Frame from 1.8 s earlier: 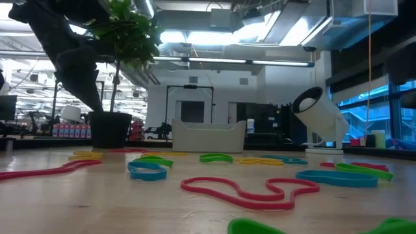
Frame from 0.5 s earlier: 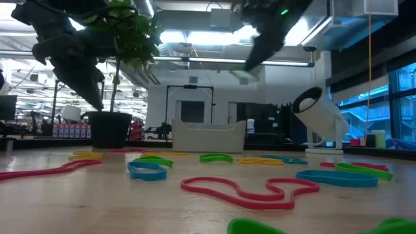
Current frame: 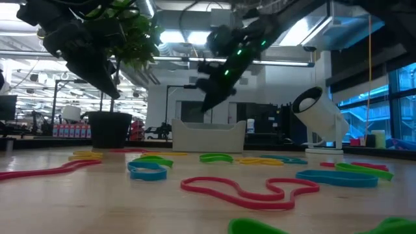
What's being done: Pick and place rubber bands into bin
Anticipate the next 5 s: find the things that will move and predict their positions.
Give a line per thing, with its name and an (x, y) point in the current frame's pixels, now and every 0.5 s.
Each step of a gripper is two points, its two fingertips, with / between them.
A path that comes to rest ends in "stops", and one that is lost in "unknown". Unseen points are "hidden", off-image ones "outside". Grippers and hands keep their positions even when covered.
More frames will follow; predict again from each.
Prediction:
green rubber band: (196, 116) (192, 124) hidden hidden hidden hidden hidden hidden hidden hidden hidden
robot's left gripper: (118, 97)/(118, 97) (118, 97)/(118, 97) (118, 97)/(118, 97) (119, 97)/(118, 97) (118, 97)/(118, 97) (106, 103)/(106, 103) (34, 112)/(34, 112) outside outside outside (78, 73)/(78, 73)
robot's right gripper: (201, 111)/(202, 111) (193, 130)/(196, 129) (203, 131)/(206, 131) (200, 128)/(203, 127) (202, 115)/(204, 115) (253, 82)/(253, 82) (316, 113)/(316, 113) (322, 114)/(322, 114) (316, 109)/(316, 109) (314, 107)/(314, 107) (314, 107)/(314, 107)

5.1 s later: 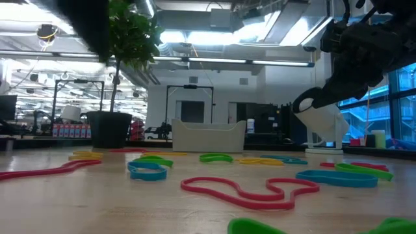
blue rubber band: (98, 73) (188, 95) (212, 152) (212, 152) (212, 152) (216, 133) (222, 110) (216, 123) (216, 129) stops
robot's left gripper: (108, 66)/(108, 66) (208, 70)/(208, 70) (214, 115)/(214, 115) (223, 124)/(225, 124) (215, 160)/(217, 162) (228, 126)/(228, 126) (227, 74)/(227, 74) (215, 127)/(215, 128) (207, 141)/(213, 142) (202, 116)/(208, 115) (185, 103)/(187, 104)

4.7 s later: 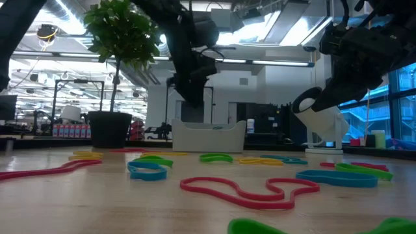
blue rubber band: (337, 178) (337, 178) (337, 178) (337, 178) (337, 178) (337, 178) (337, 178) (329, 161) (278, 108) (233, 107) (212, 122)
robot's left gripper: (195, 108)/(201, 108) (172, 109)/(172, 109) (116, 109)/(116, 109) (105, 88)/(105, 88) (111, 85)/(111, 84) (111, 88)/(111, 88) (112, 86)/(112, 86) (114, 81)/(114, 81) (113, 79)/(113, 79) (114, 80)/(114, 80) (116, 81)/(115, 81)
robot's right gripper: (314, 110)/(314, 110) (314, 110)/(314, 110) (308, 105)/(308, 106) (302, 79)/(301, 83) (314, 130)/(310, 132) (314, 165)/(309, 164) (334, 184)/(326, 182) (331, 165)/(331, 165) (272, 97)/(272, 97) (224, 89)/(224, 89) (201, 117)/(201, 117)

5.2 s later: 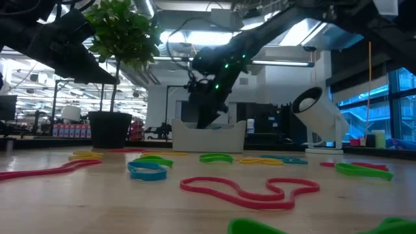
robot's left gripper: (116, 82)/(116, 81) (116, 82)/(116, 82) (116, 82)/(116, 82) (116, 82)/(116, 82) (115, 82)/(115, 82) (104, 103)/(104, 103) outside outside outside outside (155, 83)/(155, 83)
robot's right gripper: (198, 130)/(198, 130) (199, 135)/(202, 135) (198, 120)/(202, 121) (223, 106)/(224, 106) (268, 92)/(268, 92) (302, 115)/(302, 115) (311, 126)/(311, 126) (308, 122)/(308, 122) (303, 112)/(303, 112) (300, 106)/(300, 106) (301, 107)/(301, 108)

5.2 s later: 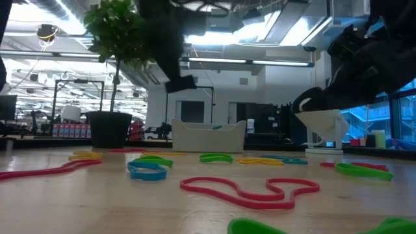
black cylindrical object: (180, 84) (203, 98) (206, 122) (204, 131) (206, 133) (206, 133) (206, 133) (206, 133) (206, 133) (206, 133) hidden
green rubber band: (216, 158) (216, 158) (216, 158) (216, 158) (216, 158) (216, 158) (216, 158) (216, 158) (216, 158) (225, 128) hidden
robot's left gripper: (179, 88)/(179, 88) (205, 96)/(205, 96) (203, 130)/(203, 130) (197, 134)/(200, 136) (183, 103)/(186, 102) (131, 99)/(132, 98) (101, 108)/(101, 108) (98, 115)/(98, 115) (95, 111)/(95, 111) (96, 110)/(96, 110) (98, 109)/(98, 109)
robot's right gripper: (303, 109)/(303, 109) (307, 101)/(307, 101) (307, 102)/(307, 102) (307, 102)/(307, 102) (307, 104)/(307, 104) (307, 103)/(307, 103) (268, 71)/(267, 72) (214, 111)/(214, 112) (218, 160)/(218, 158) (220, 138)/(220, 138) (221, 90)/(221, 90)

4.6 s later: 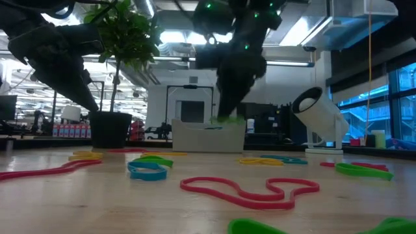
robot's left gripper: (96, 110)/(96, 110) (100, 108)/(100, 108) (101, 108)/(101, 108) (103, 107)/(103, 107) (103, 107)/(103, 107) (103, 107)/(103, 107) (106, 106)/(106, 106) (105, 104)/(104, 104) (101, 137)/(98, 137) (101, 157)/(92, 160) (91, 167)/(91, 167)
robot's right gripper: (220, 122)/(220, 122) (219, 94)/(219, 94) (221, 135)/(222, 135) (222, 136)/(226, 135) (219, 124)/(223, 123) (221, 114)/(224, 113) (234, 90)/(234, 90) (279, 115)/(279, 115) (290, 123)/(290, 123) stops

